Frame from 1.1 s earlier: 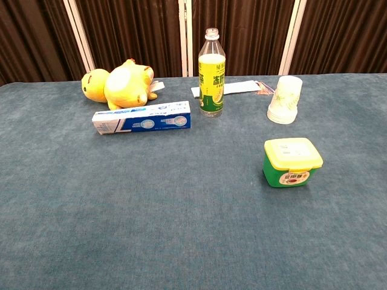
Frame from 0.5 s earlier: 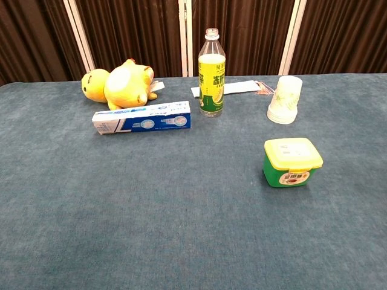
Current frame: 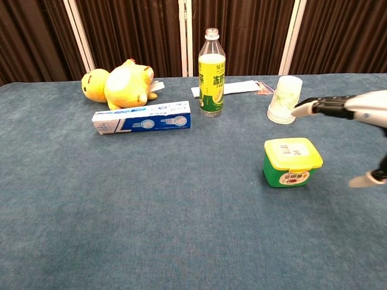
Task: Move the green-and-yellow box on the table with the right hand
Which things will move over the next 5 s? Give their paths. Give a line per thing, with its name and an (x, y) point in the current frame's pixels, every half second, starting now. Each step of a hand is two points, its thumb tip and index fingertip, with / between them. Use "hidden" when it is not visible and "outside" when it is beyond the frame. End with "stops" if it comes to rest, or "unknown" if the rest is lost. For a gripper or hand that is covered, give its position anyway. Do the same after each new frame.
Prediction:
green box with yellow lid: (291, 162) (291, 162) (292, 160) (306, 171) (320, 185) (318, 183) (317, 183) (316, 182) (311, 176) (315, 167) (332, 191)
right robot hand: (350, 184)/(292, 113) (304, 172)/(266, 126) (301, 166)/(270, 134) (318, 169)/(281, 139) (333, 166)/(291, 127) (347, 173)/(295, 115) (363, 204)/(301, 137) (340, 211)/(286, 150) (325, 197)/(284, 149) (330, 183)/(286, 137) (349, 200)/(298, 166)

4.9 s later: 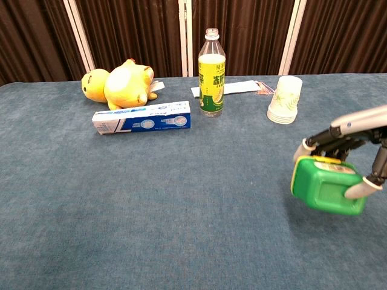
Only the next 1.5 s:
green box with yellow lid: (328, 185) (338, 196) (334, 188) (334, 188)
right robot hand: (346, 195)/(295, 160) (347, 190)/(299, 160) (344, 150)/(297, 108) (359, 134)/(305, 73)

